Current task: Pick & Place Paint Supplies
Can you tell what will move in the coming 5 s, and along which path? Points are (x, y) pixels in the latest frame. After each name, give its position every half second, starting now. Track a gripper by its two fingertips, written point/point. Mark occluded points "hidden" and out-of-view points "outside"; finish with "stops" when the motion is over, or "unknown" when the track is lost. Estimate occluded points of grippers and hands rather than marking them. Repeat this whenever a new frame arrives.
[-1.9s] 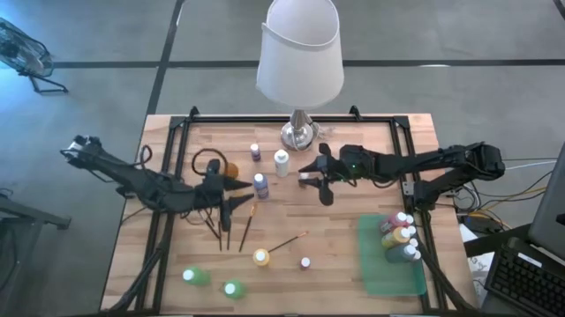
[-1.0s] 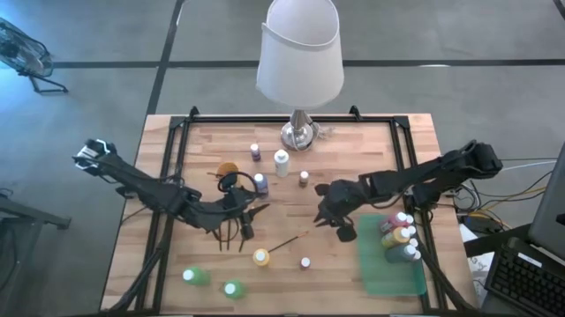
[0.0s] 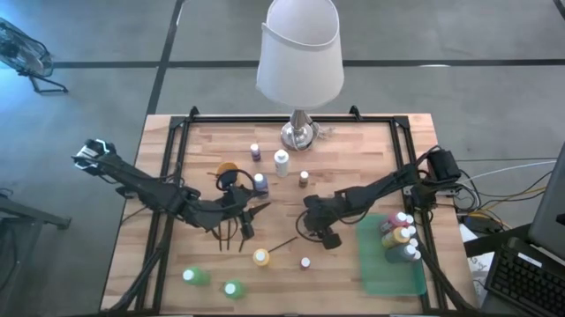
thin paintbrush: (288, 242) (288, 242) (288, 243) (287, 242) (287, 241) (287, 240) (286, 236) (282, 225) (282, 223) (278, 218) (274, 218)
robot's left gripper: (267, 192)/(270, 202) (267, 192)/(271, 202) (267, 192)/(271, 202) (267, 192)/(271, 202) (267, 192)/(271, 202) (267, 192)/(271, 202) (271, 192)/(274, 202) (269, 182)/(273, 191) (267, 177)/(270, 185) (277, 184)/(279, 190) (287, 203)/(288, 208)
robot's right gripper: (309, 236)/(306, 227) (309, 237)/(306, 230) (307, 237)/(306, 233) (307, 237)/(306, 235) (307, 236)/(307, 236) (310, 234)/(310, 234) (308, 227)/(308, 227) (305, 216)/(305, 216) (306, 212)/(306, 212) (304, 206)/(304, 206) (300, 209)/(300, 209)

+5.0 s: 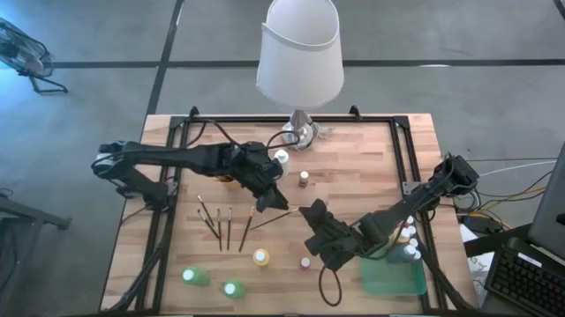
thin paintbrush: (274, 218) (270, 219) (268, 216) (269, 217) (270, 217) (261, 184) (251, 171) (242, 163) (232, 154) (231, 158) (230, 162)
robot's left gripper: (287, 203)/(288, 208) (287, 206)/(288, 210) (287, 208)/(287, 212) (287, 209)/(287, 210) (287, 208)/(288, 209) (274, 178)/(274, 179) (261, 147)/(261, 147) (249, 142)/(249, 142) (234, 142)/(235, 143) (233, 146)/(233, 147) (232, 151)/(232, 151)
robot's right gripper: (300, 209)/(300, 209) (295, 209)/(295, 209) (294, 203)/(294, 203) (293, 203)/(293, 203) (296, 203)/(296, 200) (317, 199)/(320, 186) (309, 185)/(312, 170) (318, 167)/(324, 154) stops

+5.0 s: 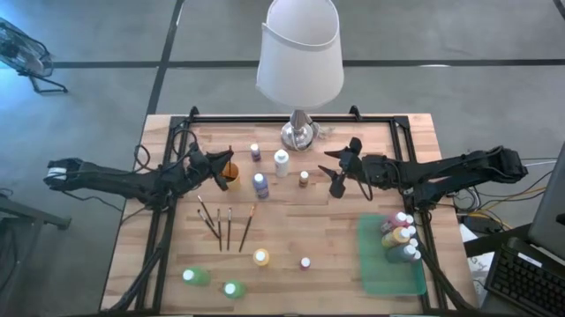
robot's left gripper: (232, 151)/(232, 151) (232, 154)/(233, 155) (234, 157)/(234, 157) (234, 156)/(236, 159) (235, 148)/(239, 153) (238, 141)/(241, 146) (243, 144)/(246, 149) (239, 136)/(243, 142) (239, 136)/(243, 142) (243, 143)/(247, 148) (244, 145)/(247, 150)
robot's right gripper: (318, 165)/(324, 153) (318, 167)/(325, 153) (318, 167)/(325, 152) (318, 166)/(324, 153) (318, 166)/(324, 153) (318, 167)/(325, 152) (315, 167)/(324, 150) (314, 167)/(321, 152) (312, 175)/(317, 162) (311, 180)/(315, 167) (305, 178)/(307, 165)

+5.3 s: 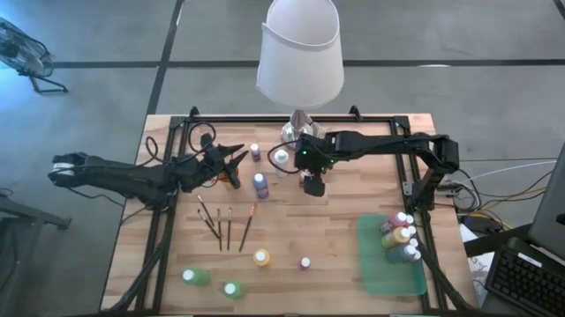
small brown paint bottle: (304, 180) (304, 180) (304, 180) (304, 180) (304, 180) (307, 179) (323, 188) (351, 199) (370, 214) hidden hidden
robot's right gripper: (304, 182)/(305, 170) (302, 183)/(303, 169) (303, 181)/(304, 170) (303, 179)/(304, 171) (303, 178)/(304, 172) (308, 179)/(309, 173) (324, 187)/(324, 181) (355, 195)/(356, 188) (370, 214)/(371, 208) (372, 222)/(373, 216) (372, 222)/(374, 216)

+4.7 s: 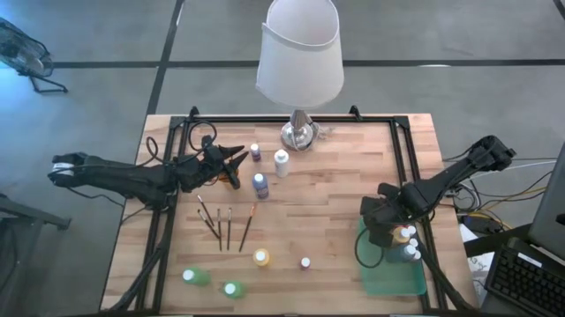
robot's left gripper: (244, 146)/(248, 151) (244, 146)/(248, 151) (244, 146)/(248, 151) (245, 147)/(248, 152) (245, 147)/(248, 152) (245, 147)/(248, 152) (245, 147)/(248, 152) (246, 151)/(250, 157) (245, 156)/(249, 161) stops
robot's right gripper: (372, 222)/(374, 216) (375, 222)/(376, 216) (375, 223)/(377, 216) (377, 224)/(379, 213) (374, 221)/(376, 211) (361, 206)/(362, 198) (332, 218)/(331, 212) (315, 236)/(314, 230) (301, 254)/(300, 243) (301, 263)/(300, 251) (301, 269)/(300, 257)

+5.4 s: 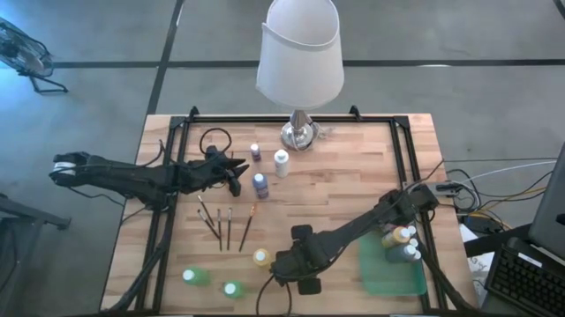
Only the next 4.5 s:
robot's right gripper: (303, 267)/(302, 255) (306, 266)/(304, 255) (306, 265)/(305, 256) (309, 263)/(308, 256) (328, 263)/(328, 255) (364, 241)/(366, 234) (380, 236)/(382, 229) stops

